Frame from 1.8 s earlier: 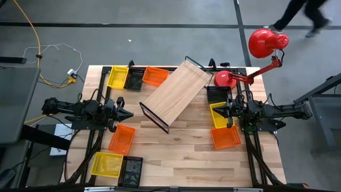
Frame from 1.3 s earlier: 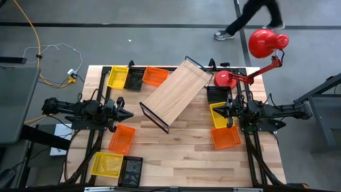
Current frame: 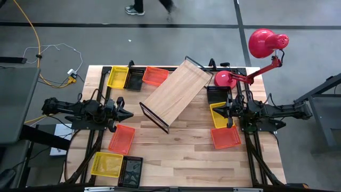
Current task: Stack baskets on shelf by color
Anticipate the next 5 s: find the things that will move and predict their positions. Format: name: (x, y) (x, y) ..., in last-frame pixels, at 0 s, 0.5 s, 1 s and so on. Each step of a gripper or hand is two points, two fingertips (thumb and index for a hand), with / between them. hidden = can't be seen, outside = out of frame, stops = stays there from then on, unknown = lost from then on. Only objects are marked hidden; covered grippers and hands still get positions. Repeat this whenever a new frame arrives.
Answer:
black plastic basket: (219, 94) (219, 94) (219, 94) (219, 94) (219, 94) (219, 94) (220, 93) (222, 92) (221, 98) (217, 109) (206, 103)
robot's right gripper: (212, 109)/(212, 109) (215, 103)/(215, 103) (216, 95)/(217, 93) (227, 93)/(233, 93) (229, 92)/(235, 92) (229, 91)/(235, 91) (232, 92)/(233, 92) (234, 86)/(234, 86) (231, 88)/(231, 88) (226, 95)/(226, 95) (207, 97)/(207, 97)

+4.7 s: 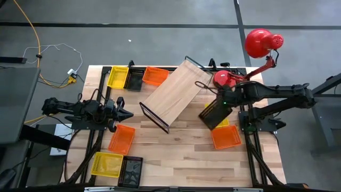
black plastic basket: (215, 114) (199, 96) (190, 80) (190, 74) (190, 75) (190, 75) (190, 75) (190, 75) (190, 74) (192, 73) (195, 71)
robot's right gripper: (220, 102)/(220, 102) (206, 82)/(206, 82) (203, 75)/(203, 75) (203, 74)/(203, 74) (203, 73)/(205, 74) (204, 68)/(209, 70) (184, 76)/(185, 75) (174, 88)/(174, 88) (175, 81)/(175, 81) (178, 77)/(178, 77) (180, 71)/(180, 71)

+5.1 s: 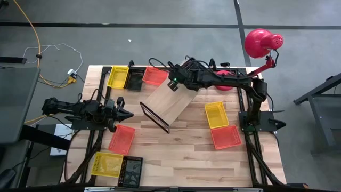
black plastic basket: (135, 79) (135, 79) (135, 79) (135, 79) (135, 79) (135, 79) (135, 79) (134, 79) (131, 68) (146, 61) (162, 61)
robot's left gripper: (133, 116)/(133, 116) (133, 116)/(133, 116) (133, 116)/(133, 116) (132, 93)/(132, 95) (131, 89)/(134, 94) (131, 89)/(131, 95) (133, 87)/(132, 92) (130, 87)/(129, 87) (129, 81)/(129, 81) (139, 74)/(139, 74) (162, 65)/(162, 65)
robot's right gripper: (177, 73)/(177, 73) (190, 99)/(190, 99) (196, 105)/(196, 105) (199, 99)/(199, 99) stops

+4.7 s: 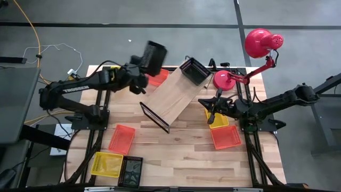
black plastic basket: (152, 59) (169, 63) (186, 66) (196, 69) stops
human hand: outside outside outside (162, 180)/(171, 190) (158, 178)/(170, 189) (153, 177)/(169, 188) outside outside outside outside outside
robot's left gripper: (148, 71)/(148, 71) (172, 66)/(172, 66) (185, 66)/(185, 66) (184, 65)/(184, 64) (186, 65)/(183, 64) (183, 56)/(181, 57) (164, 48)/(164, 48) (150, 80)/(150, 80) (142, 127)/(142, 128) (142, 150)/(139, 157) (139, 155)/(137, 163)
robot's right gripper: (198, 100)/(198, 100) (197, 101)/(197, 101) (197, 101)/(197, 101) (197, 101)/(197, 101) (197, 101)/(197, 101) (199, 97)/(199, 97) (197, 90)/(197, 90) (197, 91)/(197, 91) (196, 94)/(196, 94) (196, 96)/(196, 96) (196, 97)/(196, 97)

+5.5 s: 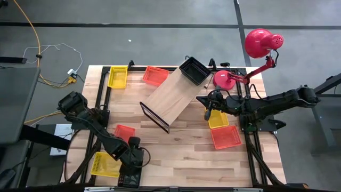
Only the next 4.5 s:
black plastic basket: (131, 172) (135, 164) (147, 146) (171, 92) (189, 69) (195, 66) (193, 65) (193, 67) (194, 69) (195, 71)
robot's left gripper: (138, 155)/(136, 162) (142, 158)/(142, 158) (153, 127)/(153, 127) (168, 62)/(168, 62) (184, 56)/(184, 56) (188, 55)/(188, 55) (185, 54)/(185, 54) (185, 57)/(185, 57) (186, 58)/(188, 59) (185, 55)/(188, 59)
robot's right gripper: (196, 97)/(196, 97) (196, 97)/(196, 97) (195, 102)/(195, 102) (197, 110)/(197, 110) (198, 109)/(198, 109) (198, 108)/(198, 108) (198, 107)/(198, 107) stops

